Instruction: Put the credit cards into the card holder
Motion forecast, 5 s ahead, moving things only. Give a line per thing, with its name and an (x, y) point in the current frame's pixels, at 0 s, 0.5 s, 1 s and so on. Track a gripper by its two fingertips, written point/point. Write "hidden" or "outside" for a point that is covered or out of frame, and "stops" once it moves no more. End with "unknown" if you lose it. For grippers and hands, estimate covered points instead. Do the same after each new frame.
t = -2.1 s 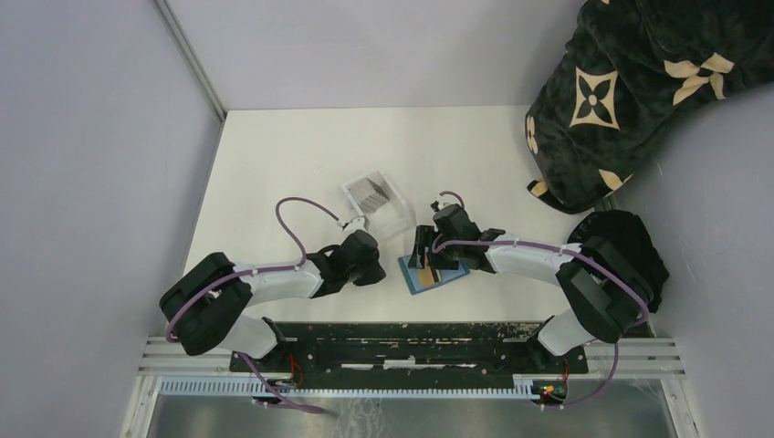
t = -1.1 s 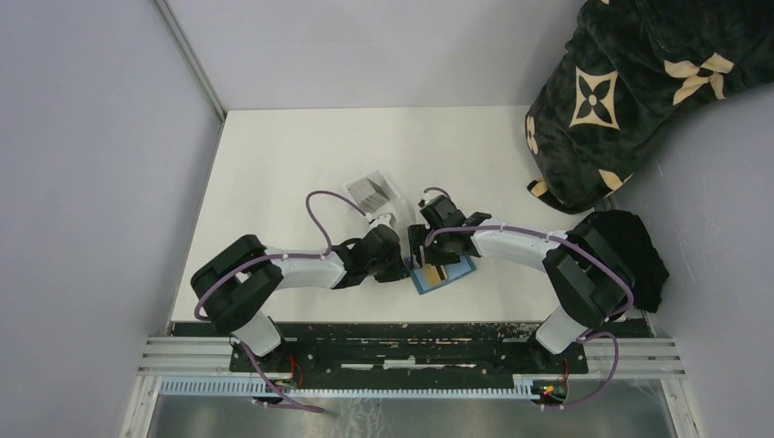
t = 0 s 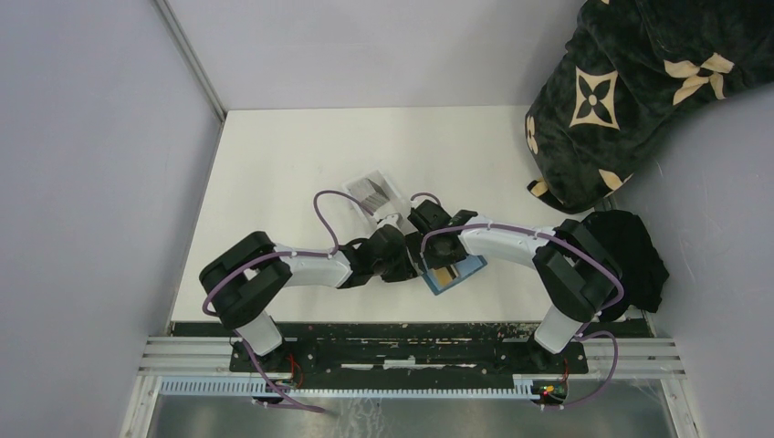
robot's left gripper: (416, 274)/(416, 274) (416, 274)/(416, 274) (416, 274)/(416, 274) (417, 274)/(417, 274) (418, 274)/(418, 274) (418, 275)/(418, 275) (418, 275)/(418, 275) (418, 275)/(418, 275) (421, 276)/(421, 276) (418, 277)/(418, 277) (426, 260)/(426, 260)
robot's right gripper: (422, 271)/(447, 262) (424, 269)/(453, 257) (426, 267)/(454, 254) (427, 268)/(453, 256) (429, 269)/(457, 256) (429, 265)/(458, 253) (430, 268)/(459, 256) (431, 268)/(459, 258) (432, 266)/(455, 259) (428, 263)/(456, 255) (454, 249)/(455, 249)

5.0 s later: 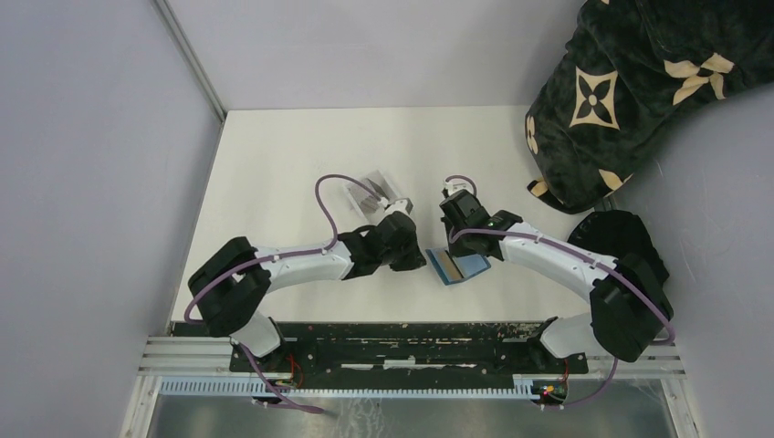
robot's left gripper: (425, 261)/(425, 261) (439, 249)/(439, 249) (435, 259)/(435, 259) (431, 266)/(431, 266) (423, 276)/(423, 276) (421, 279)/(421, 279) (427, 263)/(427, 263) (431, 258)/(431, 258) (417, 277)/(417, 277) (416, 279)/(416, 279) (435, 257)/(435, 257)

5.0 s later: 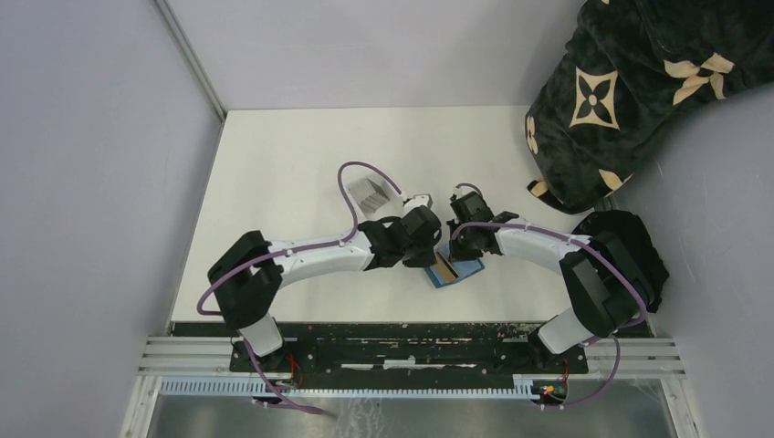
robot's left gripper: (434, 260)/(434, 260) (420, 278)/(420, 278) stops

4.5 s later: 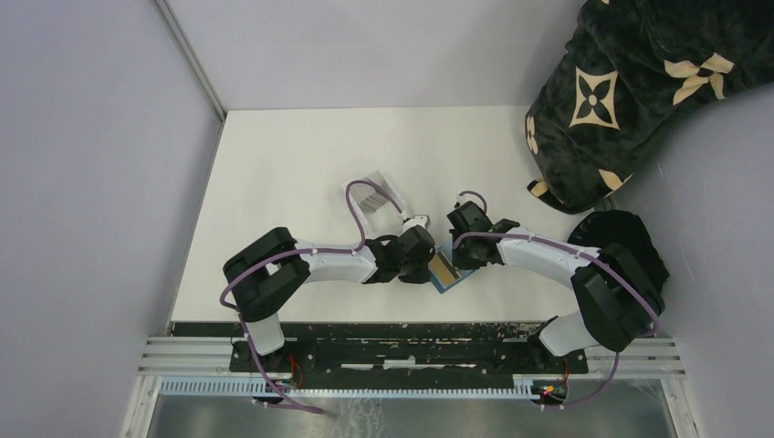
robot's left gripper: (428, 278)/(428, 278) (427, 278)/(427, 278) (418, 278)/(418, 278) (389, 252)/(396, 252) (338, 220)/(351, 215) (335, 221)/(347, 215) (339, 221)/(349, 216) (343, 222)/(352, 217) (344, 220)/(353, 215) (341, 215)/(349, 211) (342, 213)/(350, 209)
robot's right gripper: (456, 267)/(456, 267) (452, 268)/(452, 268) (448, 257)/(452, 256) (435, 237)/(453, 234) (389, 185)/(407, 179) (364, 187)/(381, 181) (363, 185)/(378, 183) (363, 187)/(375, 187) (363, 188)/(369, 188) stops

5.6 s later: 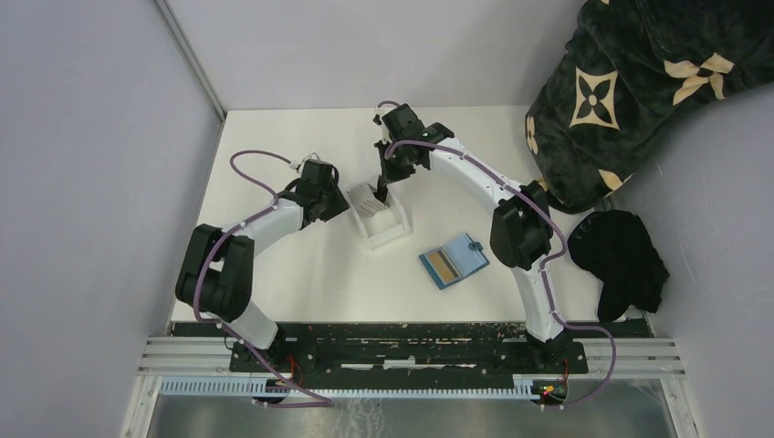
black credit card: (381, 190) (395, 188) (398, 228) (390, 232) (382, 235) (383, 238) (403, 247) (423, 252) (443, 254) (443, 264) (434, 269)
robot's left gripper: (341, 210)/(349, 206) (337, 192)/(346, 189) (367, 209)/(374, 209) (376, 220)/(382, 221) (380, 228)/(383, 228) (382, 229)/(382, 229) (396, 240)/(396, 240) (429, 248)/(429, 248) (440, 248)/(440, 248) (440, 261)/(440, 261) (430, 265)/(430, 265)
robot's right gripper: (382, 183)/(382, 183) (399, 179)/(399, 179) (406, 217)/(406, 217) (399, 221)/(399, 221) (393, 221)/(393, 221) (392, 218)/(393, 218) (423, 207)/(435, 208) (478, 219)/(478, 219) (493, 232)/(493, 232) (491, 242)/(491, 242) (489, 256)/(489, 256)

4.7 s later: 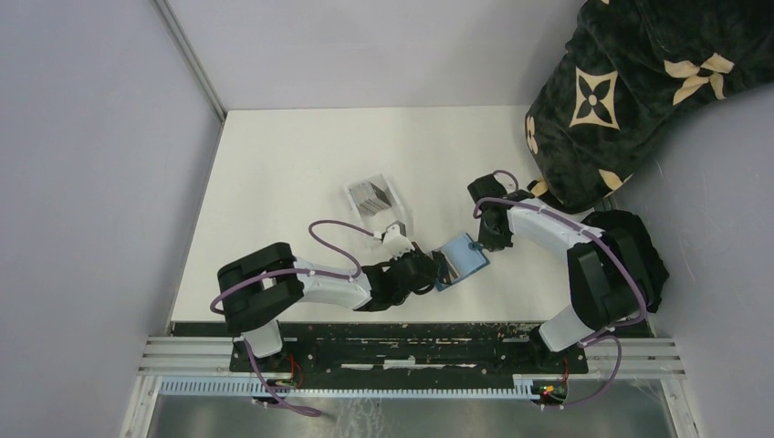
blue card holder: (453, 261) (449, 262) (438, 260) (429, 259) stops
gold card with black stripe: (441, 267) (436, 267) (429, 265) hidden (415, 261) stops
black credit card: (443, 267) (429, 267) (418, 262) stops
robot's left gripper: (438, 263)/(438, 263) (426, 264)/(426, 264) (414, 255)/(414, 255) stops
robot's right gripper: (492, 248)/(492, 248) (486, 260)/(486, 260) (469, 262)/(469, 262) (461, 262)/(461, 262) stops

